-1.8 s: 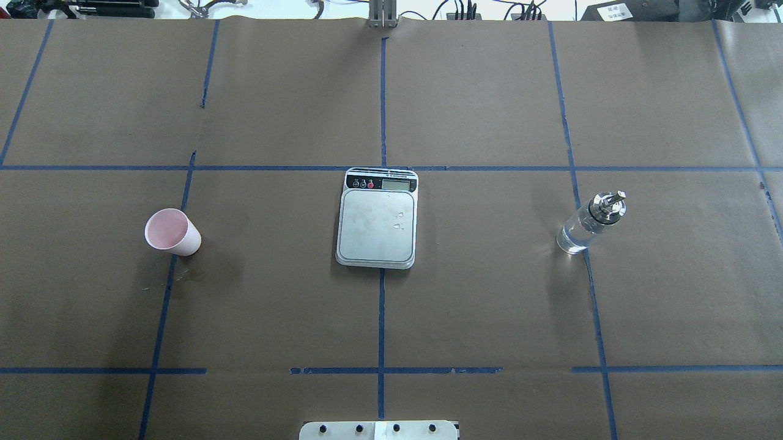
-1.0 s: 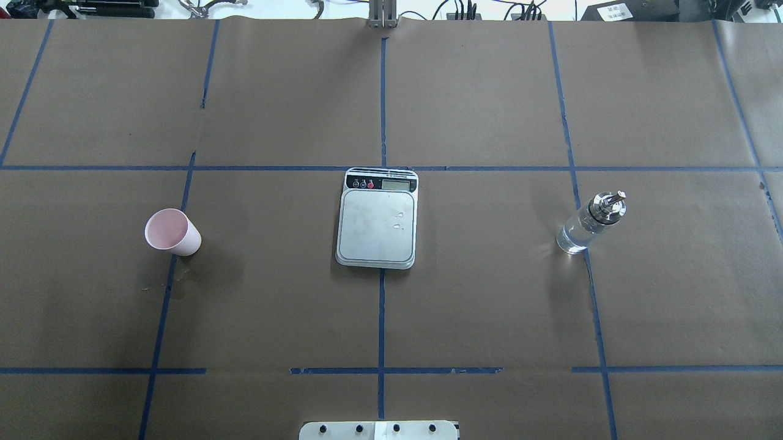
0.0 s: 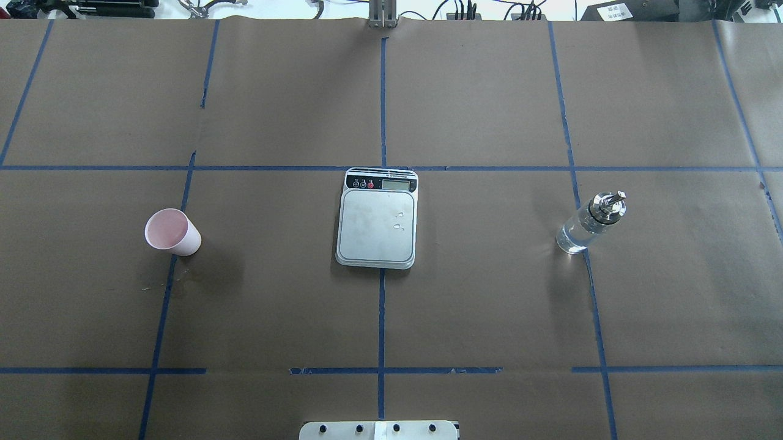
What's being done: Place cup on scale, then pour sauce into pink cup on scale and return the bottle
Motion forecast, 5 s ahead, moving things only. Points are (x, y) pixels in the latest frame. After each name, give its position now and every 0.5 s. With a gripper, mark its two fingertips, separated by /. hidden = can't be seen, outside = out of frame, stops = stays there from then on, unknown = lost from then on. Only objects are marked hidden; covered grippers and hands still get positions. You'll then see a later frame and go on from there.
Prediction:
pink cup: (172, 232) (172, 232) (172, 232) (172, 232) (172, 232) (172, 232) (172, 232) (176, 231) (202, 202) (234, 174) (300, 155)
robot's left gripper: outside (30, 151)/(73, 155) (88, 190)/(135, 189) (113, 215)/(160, 211) (119, 223)/(164, 219) (129, 231)/(172, 228) (142, 237)/(174, 236) (159, 235)/(161, 235) (172, 210)/(174, 210) (211, 178)/(213, 178) (281, 155)/(283, 155)
robot's right gripper: outside outside outside outside outside outside (768, 125)/outside (749, 131)/outside (740, 158)/outside (710, 198)/(764, 204) (660, 225)/(718, 231)

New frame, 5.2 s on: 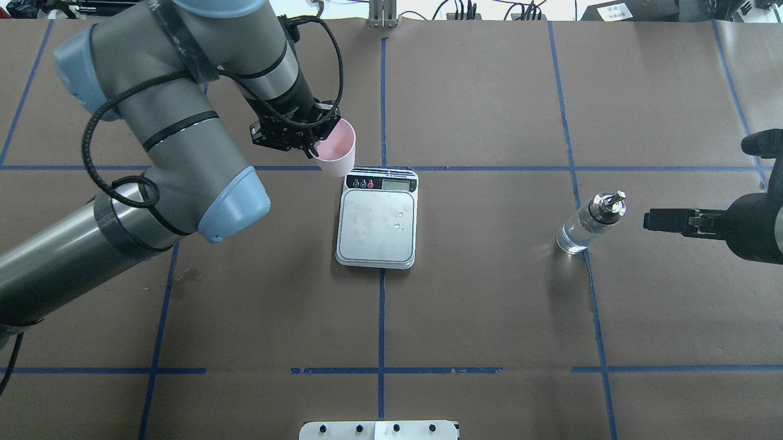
pink cup: (334, 147) (355, 166) (375, 186) (377, 195) (374, 201) stops
robot's left gripper: (309, 153)/(311, 152) (340, 161)/(341, 160) (355, 187)/(357, 186) (357, 199)/(358, 198) (354, 204)/(357, 203) (337, 203)/(372, 193) (308, 174)/(361, 161) (273, 158)/(329, 145) (200, 149)/(258, 145) (153, 141)/(212, 143) (132, 134)/(192, 136)
robot's right gripper: (649, 222)/(706, 228) (618, 224)/(675, 227) (605, 236)/(663, 236) (604, 234)/(662, 235) (601, 240)/(659, 240) (597, 248)/(653, 248) (589, 254)/(643, 253) (588, 244)/(639, 244) (577, 241)/(626, 240) (576, 239)/(625, 238) (567, 240)/(616, 238)

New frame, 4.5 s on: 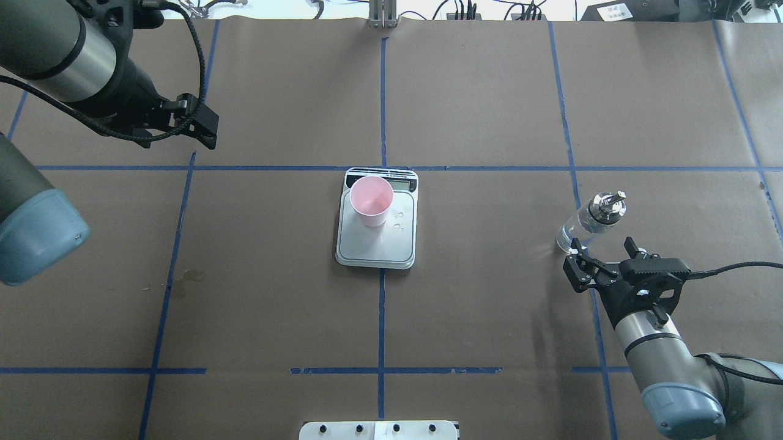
clear glass bottle with metal spout: (590, 224) (590, 224) (590, 224) (590, 224) (590, 224) (590, 224) (585, 219) (580, 203) (582, 181) (583, 165) (581, 157)
robot's left gripper: (151, 141)/(211, 142) (132, 134)/(191, 136) (127, 133)/(188, 135) (125, 135)/(186, 137) (123, 136)/(185, 138) (120, 138)/(183, 140) (120, 138)/(183, 140) (120, 138)/(183, 140) (118, 137)/(181, 139) (116, 139)/(179, 141) (90, 135)/(153, 142)
robot's right gripper: (575, 239)/(624, 238) (567, 240)/(616, 238) (571, 232)/(620, 230) (563, 225)/(612, 222) (561, 220)/(610, 218) (562, 215)/(610, 213) (556, 210)/(597, 209) (555, 195)/(590, 193) (554, 178)/(591, 173) (556, 165)/(595, 158) (556, 157)/(596, 146)

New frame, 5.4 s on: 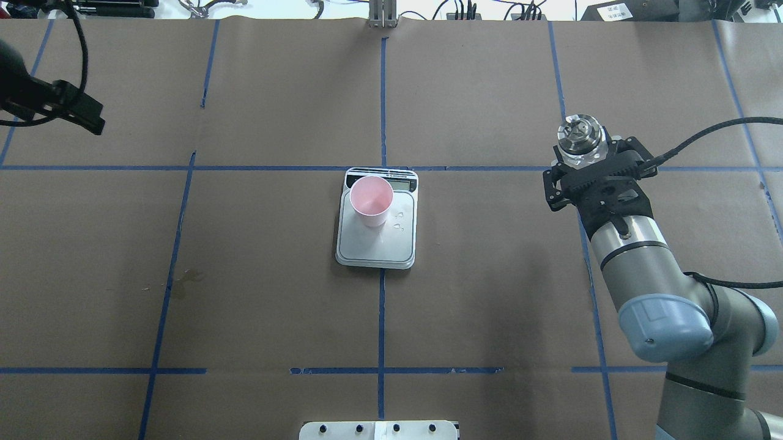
clear glass bottle with metal spout: (576, 150) (552, 144) (546, 144) (515, 161) (490, 172) (473, 176) (464, 176) (462, 171) (456, 169) stops
robot's left gripper: (36, 116)/(100, 129) outside/(10, 120) outside outside outside outside outside outside outside outside outside
robot's right gripper: (558, 148)/(599, 131) (534, 140)/(573, 122) (531, 141)/(568, 123) (506, 155)/(542, 137) (481, 168)/(513, 152) (458, 172)/(486, 156) (454, 172)/(476, 154) (459, 167)/(474, 147) (451, 165)/(461, 146) (453, 161)/(459, 142) (456, 158)/(459, 139)

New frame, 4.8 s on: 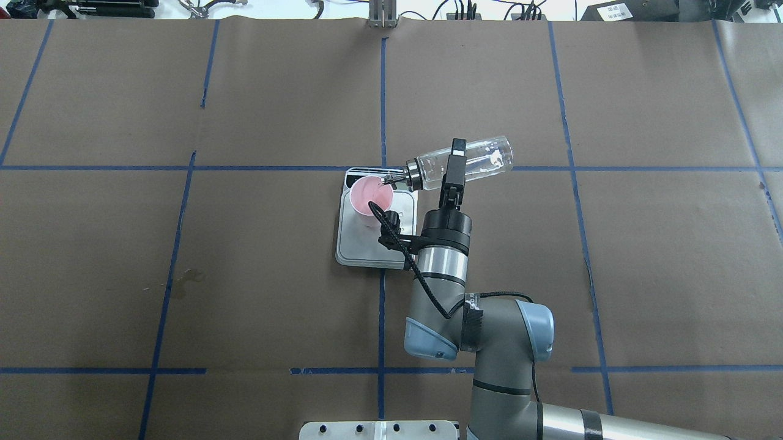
clear glass bottle with metal spout: (455, 164) (456, 163) (458, 162) (460, 162) (461, 161) (460, 161) (458, 161) (456, 162) (454, 163) (462, 163) (490, 158)
robot's right gripper: (456, 159)/(459, 140) (456, 157)/(459, 138) (457, 157)/(461, 138) (461, 156)/(464, 138) (461, 155)/(464, 137) (461, 154)/(463, 136) (457, 154)/(463, 137) (454, 155)/(463, 137) (451, 155)/(462, 137) (449, 155)/(469, 137) (457, 151)/(488, 136)

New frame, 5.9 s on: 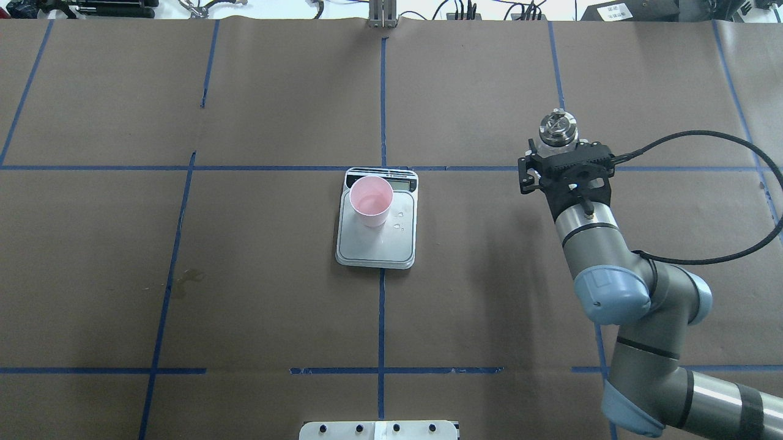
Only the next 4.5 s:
clear glass bottle with metal spout: (557, 145) (587, 153) (603, 155) (611, 154) (613, 165) (610, 179) (603, 192) (600, 198) stops
robot's right gripper: (534, 141)/(570, 133) (566, 144)/(601, 144) (585, 149)/(619, 151) (588, 148)/(622, 152) (592, 149)/(626, 154) (589, 169)/(623, 174) (583, 180)/(617, 184) (578, 187)/(612, 190) stops

